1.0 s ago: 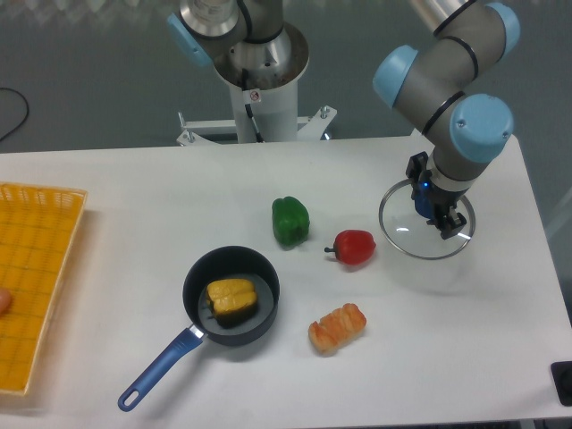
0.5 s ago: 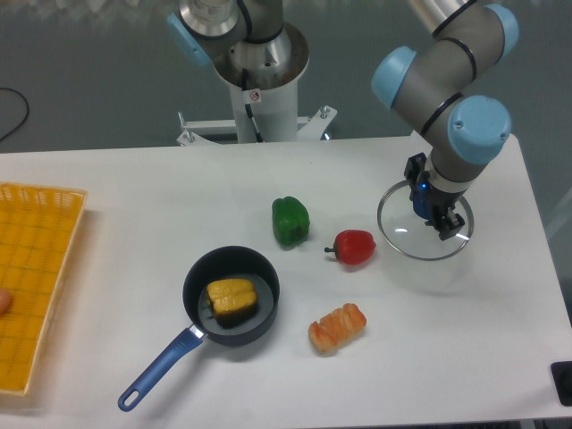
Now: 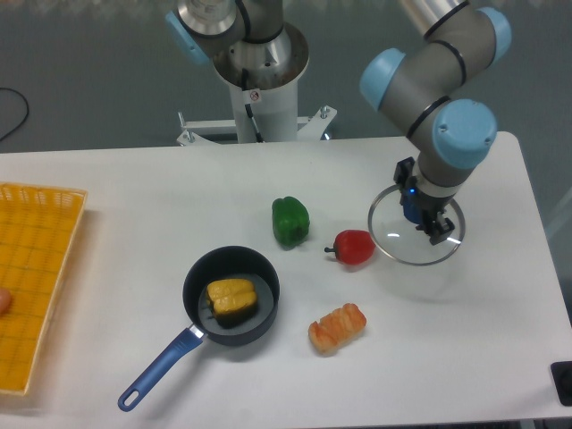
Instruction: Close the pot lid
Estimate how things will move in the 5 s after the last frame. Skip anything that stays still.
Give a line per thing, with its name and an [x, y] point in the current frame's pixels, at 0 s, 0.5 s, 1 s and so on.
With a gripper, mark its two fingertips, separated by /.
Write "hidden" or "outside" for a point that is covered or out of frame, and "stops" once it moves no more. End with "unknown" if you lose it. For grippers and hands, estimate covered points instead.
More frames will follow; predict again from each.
glass lid with blue knob: [416, 224] [373, 239] [334, 244] [296, 249] [269, 254] [255, 263] [243, 276] [236, 285] [235, 287] [234, 289] [232, 292]
gripper: [421, 228]/[406, 202] [377, 243]/[361, 216] [340, 242]/[324, 215] [300, 252]/[284, 225] [269, 258]/[254, 230] [257, 268]/[240, 241] [245, 281]/[229, 254] [239, 291]/[223, 263] [237, 294]/[221, 267] stops

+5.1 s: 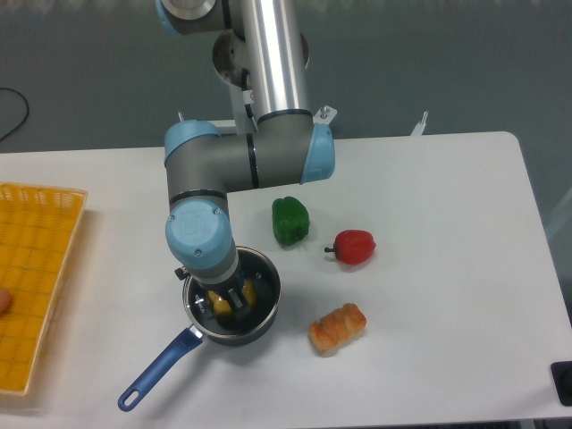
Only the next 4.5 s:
gripper: [234, 297]/[218, 270] [232, 299]/[216, 272] [231, 297]/[215, 270] [232, 294]/[216, 267] [232, 294]/[216, 267] [234, 299]/[212, 261] [235, 298]/[211, 256] [255, 280]/[230, 239] [339, 257]/[310, 217] [419, 240]/[393, 198]

